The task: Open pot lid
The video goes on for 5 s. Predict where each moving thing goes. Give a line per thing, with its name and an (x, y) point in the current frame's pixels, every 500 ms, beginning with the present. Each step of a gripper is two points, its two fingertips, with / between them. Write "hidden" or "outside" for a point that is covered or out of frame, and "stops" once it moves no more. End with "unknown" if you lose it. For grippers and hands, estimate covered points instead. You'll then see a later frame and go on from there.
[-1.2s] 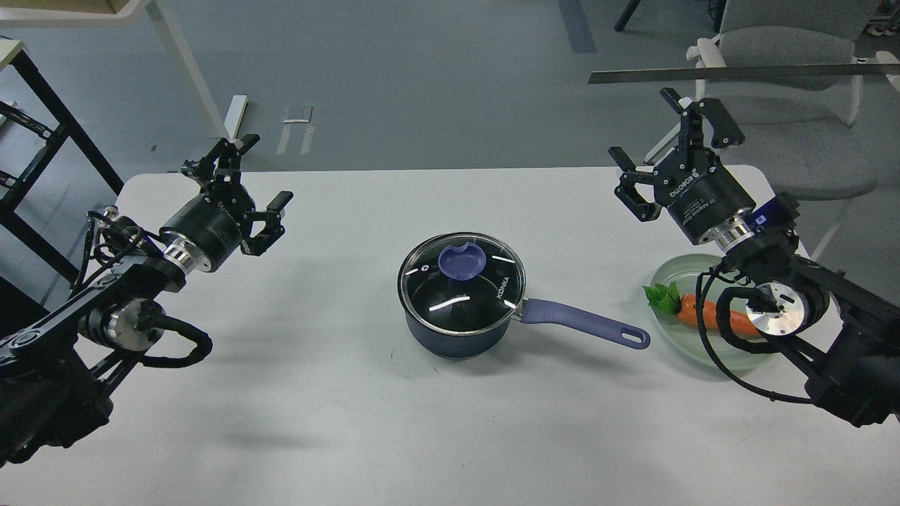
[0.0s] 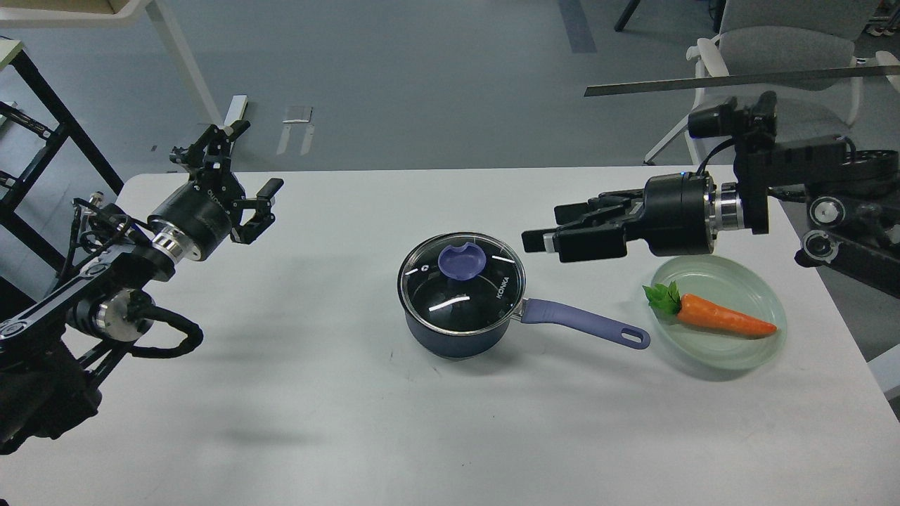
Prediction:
robot's left gripper: (246, 125)/(277, 177) (246, 122)/(278, 175) (250, 118)/(283, 172) (255, 115)/(287, 169) (263, 110)/(295, 165) (407, 119)/(390, 144) (473, 260)/(447, 210) (480, 279)/(455, 230) (480, 287)/(456, 240) (477, 279)/(469, 263) (479, 255)/(472, 239)
robot's right gripper: (528, 251)/(557, 224) (580, 329)/(597, 273) (581, 363)/(596, 312) (577, 350)/(584, 327) (573, 344)/(579, 325) stops

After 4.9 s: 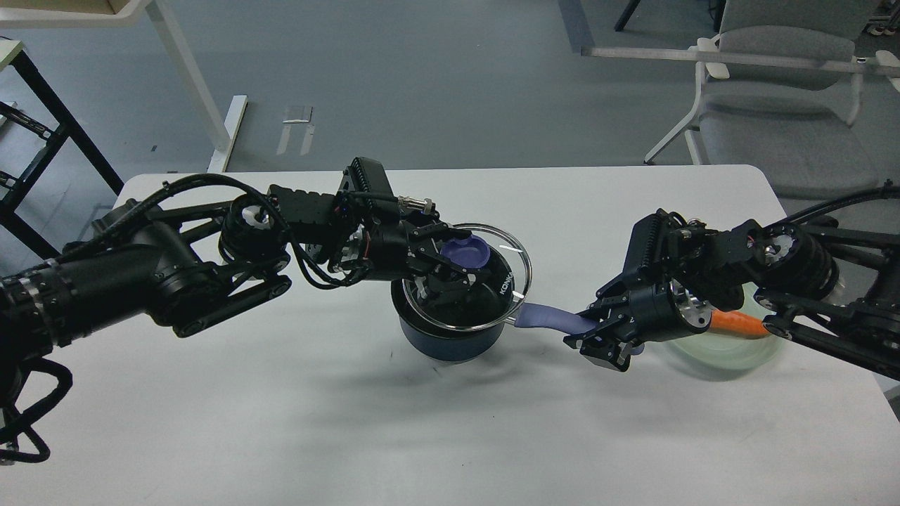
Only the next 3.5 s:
glass lid with purple knob: (467, 277) (373, 273) (267, 301) (246, 318) stops
robot's left gripper: (483, 264)/(476, 248) (346, 244)/(339, 228) (268, 296)/(259, 280) (264, 319)/(241, 281) (273, 301)/(242, 260) (265, 76)/(256, 120) (223, 32)/(243, 92) (216, 43)/(241, 103)
robot's right gripper: (569, 344)/(574, 325) (569, 344)/(575, 325) (569, 344)/(575, 325) (567, 341)/(573, 323) (565, 340)/(571, 321) (567, 345)/(575, 322) (578, 349)/(595, 297) (559, 128)/(589, 127)

